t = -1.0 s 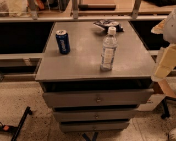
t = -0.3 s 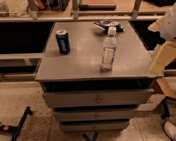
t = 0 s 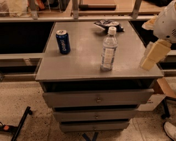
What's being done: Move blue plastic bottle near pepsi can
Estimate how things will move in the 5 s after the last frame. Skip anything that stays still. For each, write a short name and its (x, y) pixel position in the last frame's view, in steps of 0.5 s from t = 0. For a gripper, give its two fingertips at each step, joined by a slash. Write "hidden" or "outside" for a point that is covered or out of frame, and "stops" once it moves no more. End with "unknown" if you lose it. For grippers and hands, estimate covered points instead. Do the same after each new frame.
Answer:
robot gripper: (143, 68)/(143, 26) (128, 62)/(132, 24) (119, 59)/(126, 23) (115, 57)/(123, 23) (115, 57)/(123, 23) (113, 56)/(123, 24) (112, 56)/(122, 25) (108, 57)/(116, 30) (103, 58)/(111, 34) (102, 56)/(107, 40) (101, 53)/(106, 41)

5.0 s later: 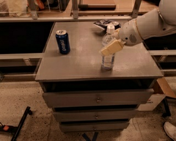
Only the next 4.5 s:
clear plastic water bottle: (109, 49) (104, 43) (95, 37) (84, 34) (75, 34) (72, 35) (72, 38) (71, 43) (68, 57) (68, 58)
robot gripper: (101, 53)/(106, 41) (96, 45)/(101, 34) (87, 39)/(92, 28) (77, 36)/(81, 26) (68, 35)/(72, 25) (64, 37)/(69, 26) (64, 40)/(68, 29) (64, 42)/(69, 27) (66, 48)/(72, 21) (66, 48)/(72, 21)

